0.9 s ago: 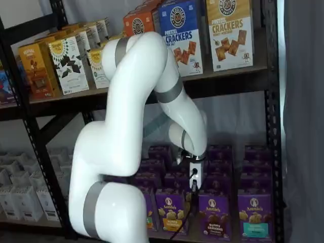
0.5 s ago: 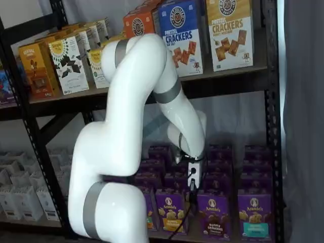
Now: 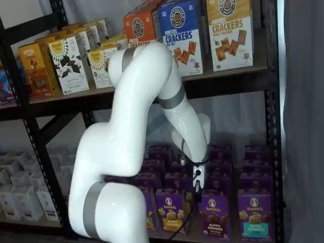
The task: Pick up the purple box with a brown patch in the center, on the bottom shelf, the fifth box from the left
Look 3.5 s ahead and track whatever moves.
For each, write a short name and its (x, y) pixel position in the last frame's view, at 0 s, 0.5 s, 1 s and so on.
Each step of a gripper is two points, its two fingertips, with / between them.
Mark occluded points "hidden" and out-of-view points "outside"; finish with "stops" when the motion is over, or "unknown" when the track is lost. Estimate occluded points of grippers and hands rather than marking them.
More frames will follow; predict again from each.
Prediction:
gripper: (198, 200)/(200, 182) (200, 201)/(203, 183) (204, 204)/(206, 188) (205, 205)/(206, 190) (205, 204)/(207, 192) (206, 203)/(207, 194) stops

